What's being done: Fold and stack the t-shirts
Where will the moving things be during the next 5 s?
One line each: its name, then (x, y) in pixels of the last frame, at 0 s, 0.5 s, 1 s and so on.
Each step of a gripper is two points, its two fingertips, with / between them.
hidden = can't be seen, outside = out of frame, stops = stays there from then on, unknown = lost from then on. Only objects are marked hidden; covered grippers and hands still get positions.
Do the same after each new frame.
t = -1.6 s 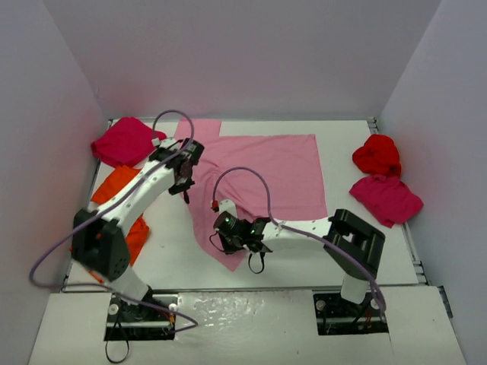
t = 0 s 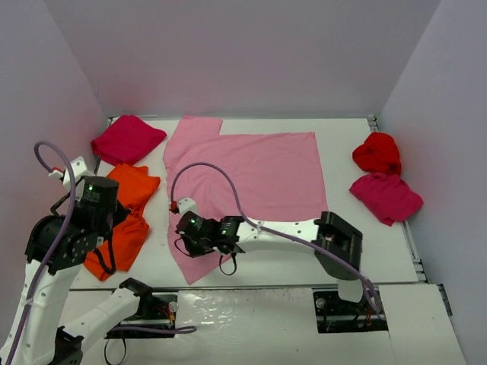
light pink t-shirt: (237, 191) (237, 191) (237, 191) (237, 192) (237, 191) (237, 191) (236, 192) (233, 195) (229, 197) stops
robot's left gripper: (117, 208)/(120, 206) (118, 215)/(121, 214) (118, 218)/(120, 217) (115, 220)/(118, 219) (112, 220)/(114, 219) (106, 221)/(108, 220) (109, 221)/(111, 220) (111, 221)/(113, 220) (113, 221)/(115, 219) (109, 221)/(111, 219) (124, 209)/(126, 208)
robot's right gripper: (185, 250)/(187, 248) (204, 258)/(206, 257) (196, 266)/(198, 264) (176, 279)/(178, 278) (153, 278)/(155, 276) (177, 259)/(179, 257) (190, 266)/(191, 265) (176, 271)/(177, 269) (165, 274)/(167, 273) (173, 272)/(197, 254) (237, 188)/(266, 183)

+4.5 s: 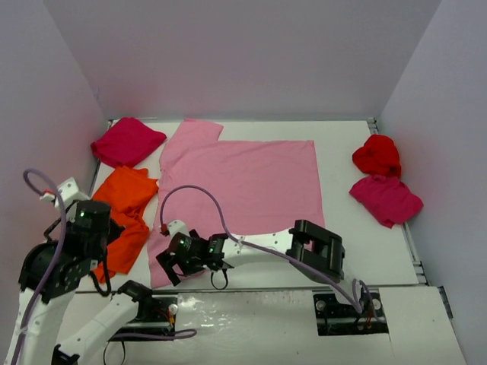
robot's left gripper: (110, 221)/(112, 219) (119, 212)/(121, 210) (155, 202)/(158, 201) (165, 213)/(167, 212) (164, 219)/(166, 218) (173, 171)/(175, 171) (163, 172)/(165, 171) (155, 186)/(157, 185) (154, 190)/(156, 189) (160, 187)/(162, 186) (150, 194)/(152, 194)
robot's right gripper: (169, 276)/(192, 257) (235, 185)/(264, 180) (270, 189)/(300, 187) (264, 202)/(289, 202) (261, 215)/(286, 213) (270, 165)/(292, 170) (231, 128)/(247, 131) (220, 136)/(229, 140) (220, 141)/(226, 142) (219, 140)/(238, 137) (217, 194)/(234, 190)

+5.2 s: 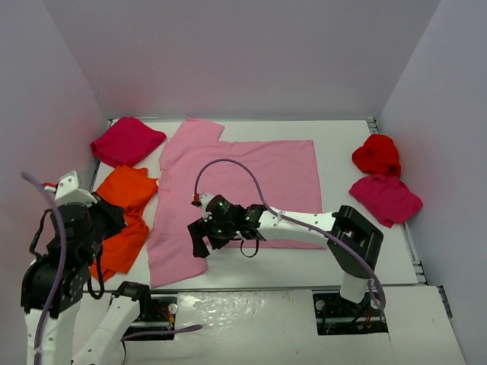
robot's left gripper: (122, 206)/(124, 205) (117, 230)/(119, 229) (129, 237)/(131, 236) (127, 239)/(129, 238) (130, 241)/(132, 239) (133, 245)/(135, 244) (138, 243)/(140, 242) (145, 265)/(167, 251) (152, 268)/(172, 254) (151, 269)/(174, 252) (155, 263)/(177, 243)
robot's right gripper: (195, 252)/(212, 240) (214, 267)/(233, 257) (195, 282)/(214, 270) (189, 280)/(206, 268) (190, 273)/(208, 261) (199, 266)/(201, 265) (200, 263)/(202, 261) (194, 259)/(196, 258) (184, 255)/(187, 254) (182, 239)/(184, 238) (181, 237)/(183, 236)

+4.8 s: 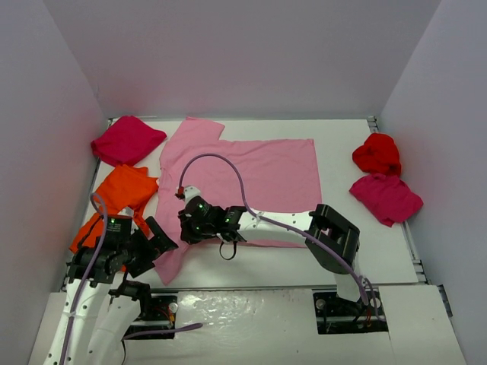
light pink t-shirt: (231, 195) (231, 192) (232, 190) (232, 186) stops
robot's left gripper: (153, 265)/(176, 245) (155, 265)/(171, 244) (157, 265)/(181, 251) (168, 235)/(196, 226) (156, 231)/(184, 223) (183, 227)/(211, 224) (147, 213)/(176, 206) (146, 225)/(175, 219) (149, 226)/(178, 220) stops
robot's right gripper: (181, 238)/(184, 236) (180, 233)/(182, 232) (183, 216)/(185, 215) (176, 204)/(178, 204) (181, 213)/(205, 208) (228, 207)/(252, 205) (200, 244)/(222, 237) (183, 240)/(202, 233) (184, 240)/(198, 235) (185, 242)/(200, 236) (191, 241)/(193, 240)

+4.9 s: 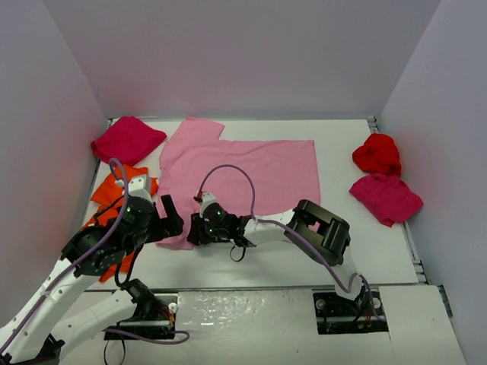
robot's left gripper: (153, 226)/(182, 220) (154, 226)/(183, 220) (154, 229)/(182, 223) (154, 233)/(181, 226) (160, 235)/(187, 229) (165, 236)/(191, 231) stops
robot's right gripper: (188, 240)/(193, 238) (201, 246)/(202, 245) (180, 223)/(182, 221) (172, 203)/(174, 202) (171, 183)/(173, 182) (171, 177)/(174, 175) (176, 183)/(190, 176) (179, 202)/(192, 195) (173, 195)/(184, 188) (176, 197)/(186, 192) (170, 207)/(180, 201)

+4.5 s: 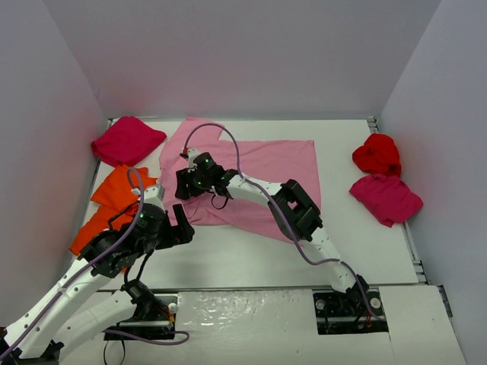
robot's right gripper: (176, 197)/(186, 192) (170, 207)/(180, 201) (174, 208)/(177, 206) (167, 202)/(174, 197) (164, 199)/(173, 194) (167, 201)/(177, 194) (171, 204)/(179, 199) (173, 207)/(179, 204) (175, 207)/(176, 206) (165, 192)/(167, 191) (167, 190)/(172, 187)

